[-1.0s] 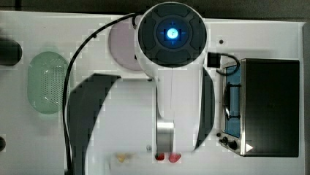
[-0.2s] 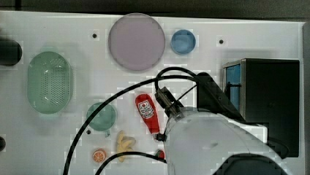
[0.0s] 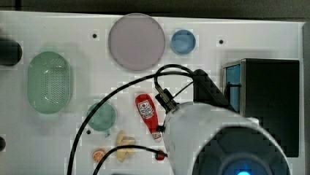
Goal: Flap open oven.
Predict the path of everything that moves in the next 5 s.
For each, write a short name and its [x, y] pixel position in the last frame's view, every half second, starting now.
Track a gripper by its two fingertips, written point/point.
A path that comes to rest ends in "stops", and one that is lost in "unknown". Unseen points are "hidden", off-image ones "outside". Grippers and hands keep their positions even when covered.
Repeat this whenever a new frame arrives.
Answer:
blue toaster oven door: [232, 101] [232, 101] [232, 101] [232, 101] [232, 101] [232, 101] [231, 100] [227, 100] [222, 100] [211, 100] [205, 99]
robot gripper: [215, 122]/[199, 136] [212, 107]/[196, 121] [226, 111]/[211, 124] [244, 114]/[230, 126] [246, 110]/[233, 120] [240, 102]/[228, 110] [233, 98]/[223, 103] [225, 98]/[217, 101] [215, 98]/[210, 100] [200, 101]/[197, 102] [193, 103]/[190, 103]

